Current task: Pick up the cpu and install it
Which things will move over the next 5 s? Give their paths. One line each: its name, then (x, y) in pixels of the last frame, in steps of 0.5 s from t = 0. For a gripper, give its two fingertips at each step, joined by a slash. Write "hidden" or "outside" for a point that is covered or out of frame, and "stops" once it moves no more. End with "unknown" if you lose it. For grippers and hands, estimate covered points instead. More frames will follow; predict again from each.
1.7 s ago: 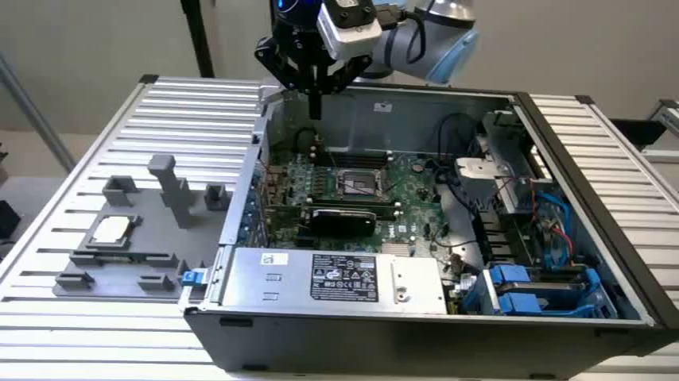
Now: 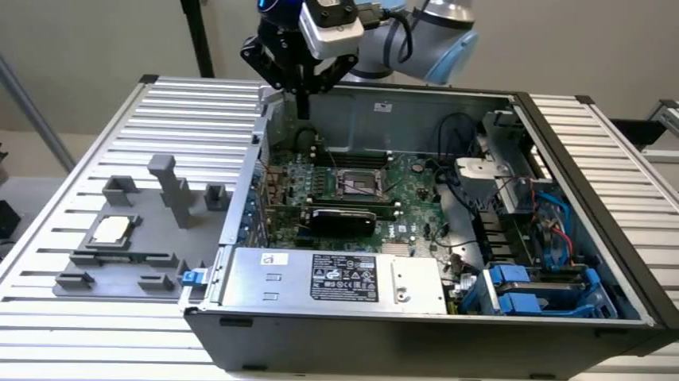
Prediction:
gripper: (308, 117)/(308, 117) (290, 117)/(290, 117) (272, 116)/(272, 116) (254, 116)/(254, 116) (236, 115)/(236, 115) (218, 115)/(218, 115) (200, 114)/(199, 114) (182, 114)/(181, 114) (163, 114)/(162, 114) (144, 115)/(144, 115) (125, 117)/(125, 117)

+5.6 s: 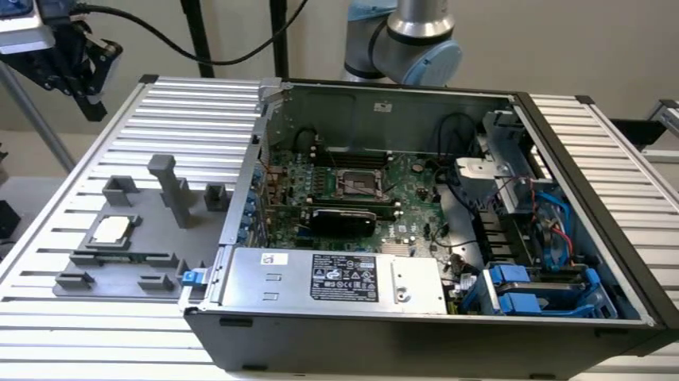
gripper: (103, 120)/(103, 120) (86, 125)/(85, 125) (71, 130)/(71, 130) (65, 132)/(64, 132) (65, 132)/(64, 132) (65, 132)/(64, 132) (65, 132)/(64, 132) (70, 133)/(59, 132) (78, 133)/(50, 131) (86, 134)/(42, 131) (91, 139)/(43, 136)

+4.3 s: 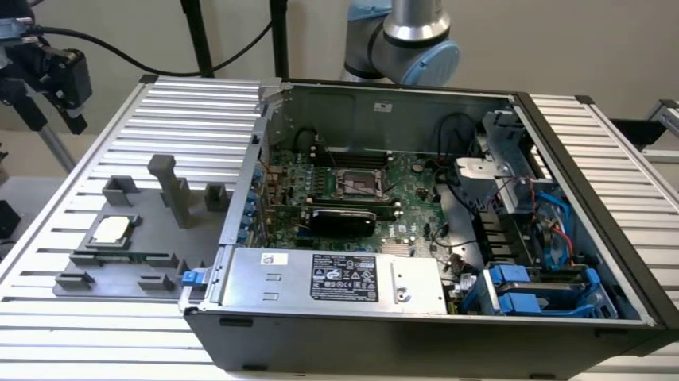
gripper: (82, 133)/(45, 130) (90, 137)/(42, 133) (93, 143)/(45, 139) (95, 149)/(48, 146) (96, 157)/(49, 154) (97, 166)/(50, 162) (99, 172)/(52, 169) (101, 178)/(56, 175) (104, 183)/(59, 179) (107, 187)/(63, 184) (111, 192)/(66, 189)

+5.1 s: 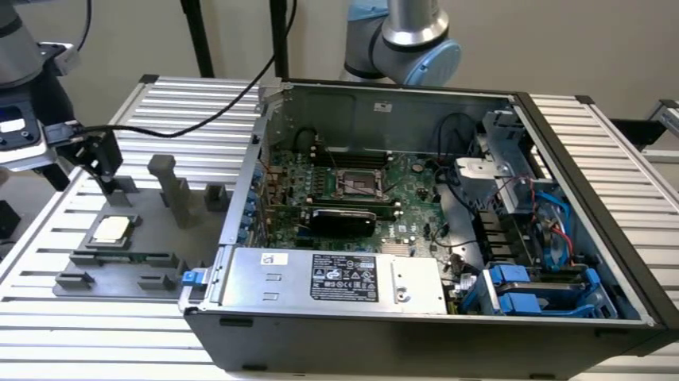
gripper: (111, 193)/(67, 190) (115, 197)/(72, 194) (119, 201)/(76, 199) (121, 207)/(79, 204) (123, 212)/(81, 209) (126, 216)/(84, 214) (128, 221)/(87, 218) (130, 224)/(90, 222) (132, 228)/(93, 226) stops

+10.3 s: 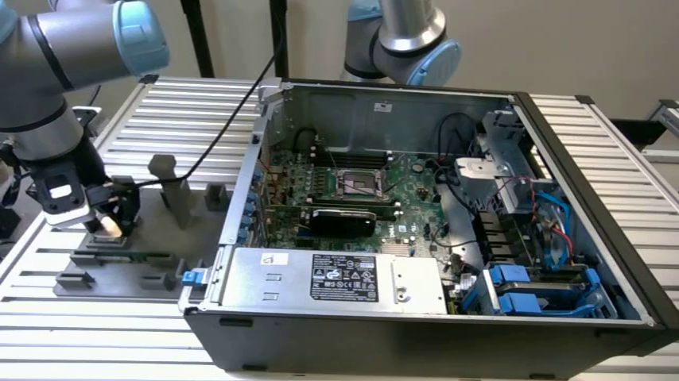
square silver cpu: (110, 226) (104, 220) (97, 212) (89, 202) (81, 192) (76, 181) (75, 168) (78, 155) (86, 141) (97, 127) (110, 116)
gripper: (128, 234)/(99, 233) (125, 228)/(95, 227) (119, 219)/(88, 218) (113, 209)/(81, 208) (106, 198)/(73, 197) (101, 187)/(66, 186) (99, 175)/(64, 174) (104, 163)/(67, 161) (112, 149)/(74, 147) (124, 134)/(84, 132) (138, 123)/(97, 121)

